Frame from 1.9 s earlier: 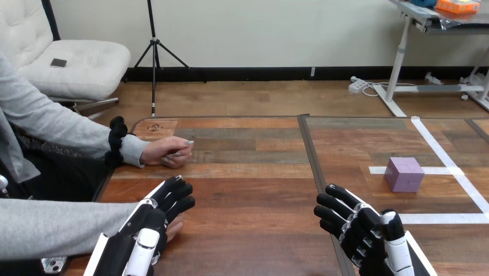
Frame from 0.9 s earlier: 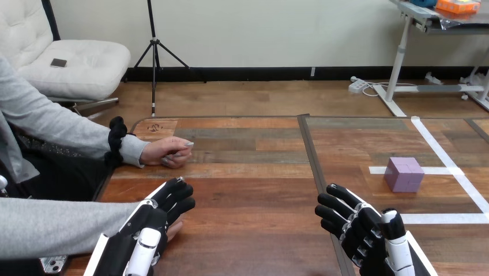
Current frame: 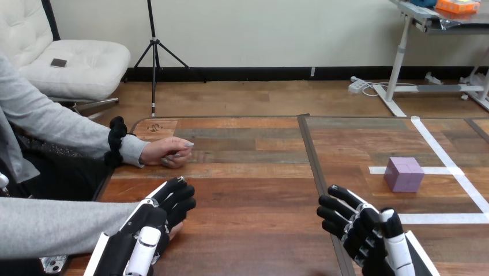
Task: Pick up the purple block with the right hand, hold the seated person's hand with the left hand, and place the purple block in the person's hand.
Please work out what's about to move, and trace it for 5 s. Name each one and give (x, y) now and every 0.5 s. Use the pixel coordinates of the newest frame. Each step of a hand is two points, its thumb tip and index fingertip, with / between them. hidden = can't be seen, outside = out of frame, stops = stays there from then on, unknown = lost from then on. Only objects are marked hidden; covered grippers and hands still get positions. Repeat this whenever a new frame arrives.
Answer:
left robot hand: (157, 211)/(182, 179) (157, 208)/(184, 179) (158, 205)/(187, 177) (159, 205)/(188, 178) (159, 205)/(189, 180) (160, 206)/(191, 182) (160, 206)/(193, 183) (161, 207)/(192, 183) stops
right robot hand: (387, 211)/(331, 189) (388, 194)/(343, 170) (402, 158)/(362, 140) (408, 139)/(373, 128) (407, 129)/(381, 122) (396, 132)/(385, 127) (384, 135)/(390, 132) (375, 126)/(386, 123) (367, 114)/(379, 111) (381, 89)/(394, 89) (401, 62)/(414, 64)

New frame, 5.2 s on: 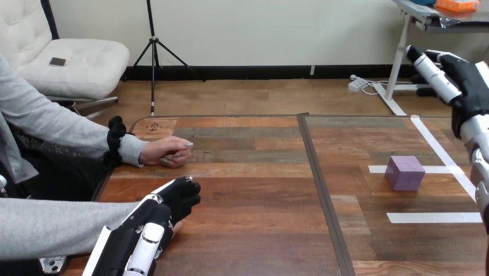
right robot hand: (410, 51)/(423, 54) (402, 64)/(416, 63) (394, 79)/(412, 74) (385, 97)/(411, 85) (376, 117)/(406, 98) (376, 131)/(407, 109) (372, 158)/(403, 133) (375, 171)/(407, 141) (375, 178)/(407, 145) (376, 183)/(405, 147) (379, 189)/(403, 150)

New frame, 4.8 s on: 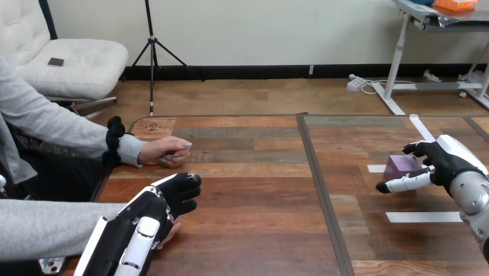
purple block: (404, 173) (403, 173) (399, 175) (395, 179) (394, 181) (394, 181) (395, 181) (394, 181) (388, 181) (381, 183) (377, 186)
right robot hand: (377, 188)/(403, 149) (380, 192)/(403, 151) (381, 194)/(399, 151) (379, 192)/(394, 152) (377, 190)/(392, 151) (376, 190)/(391, 151) (375, 190)/(390, 151) (374, 191)/(389, 152) (371, 196)/(387, 155) (369, 199)/(386, 156) (369, 200)/(386, 156)

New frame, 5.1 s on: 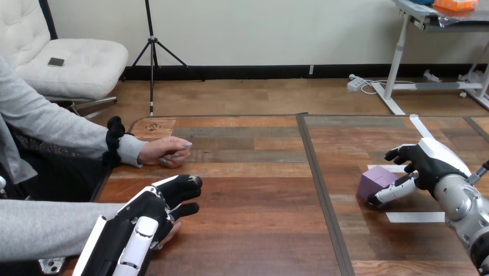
left robot hand: (157, 201)/(194, 178) (157, 201)/(194, 178) (157, 201)/(194, 178) (157, 201)/(195, 179) (158, 202)/(196, 180) (159, 202)/(196, 180) (161, 203)/(196, 179) (164, 205)/(195, 178) (167, 206)/(194, 178) (171, 208)/(195, 178) (175, 210)/(195, 178)
right robot hand: (369, 200)/(386, 156) (369, 201)/(386, 157) (370, 202)/(386, 159) (369, 203)/(385, 160) (364, 203)/(380, 161) (359, 204)/(374, 162) (357, 203)/(373, 163) (357, 203)/(374, 165) (357, 203)/(374, 166) (360, 206)/(373, 168) (362, 208)/(372, 171)

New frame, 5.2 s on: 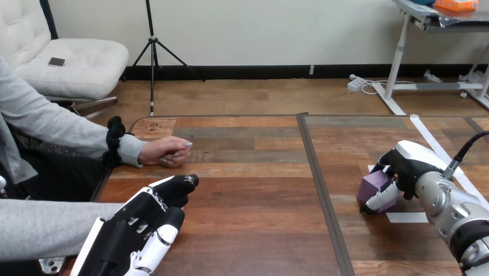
purple block: (378, 191) (378, 191) (376, 191) (372, 190) (367, 188) (361, 184) (361, 176) (360, 169) (359, 165) stops
left robot hand: (176, 211)/(196, 178) (176, 211)/(196, 178) (176, 210)/(194, 177) (176, 210)/(196, 178) (177, 210)/(198, 179) (175, 208)/(195, 179) (171, 209)/(186, 174) (167, 207)/(175, 169) (162, 203)/(160, 159) (155, 199)/(142, 146) (163, 222)/(149, 156)
right robot hand: (363, 209)/(372, 172) (361, 206)/(370, 172) (359, 206)/(366, 172) (355, 206)/(362, 172) (351, 204)/(356, 170) (346, 201)/(348, 167) (347, 194)/(346, 161) (348, 187)/(344, 155) (348, 184)/(343, 152) stops

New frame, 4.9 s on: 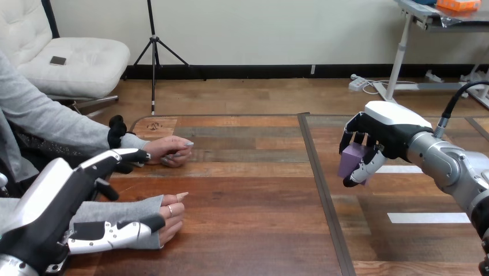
left robot hand: (162, 220)/(148, 157) (167, 232)/(150, 152) (176, 233)/(163, 154) (173, 235)/(167, 155) (161, 236)/(158, 161) (153, 242)/(151, 172) (146, 250)/(146, 181) (140, 258)/(143, 190) (136, 265)/(142, 199) (131, 268)/(137, 203) (128, 271)/(134, 206)
human hand (with ring) on the left: (187, 194)/(183, 207) (188, 194)/(184, 207) (186, 195)/(183, 209) (186, 195)/(183, 209) (187, 195)/(183, 209) (187, 196)/(183, 209) (188, 196)/(184, 209) (188, 196)/(184, 209) (189, 196)/(185, 209) (192, 198)/(187, 211) (196, 201)/(190, 213)

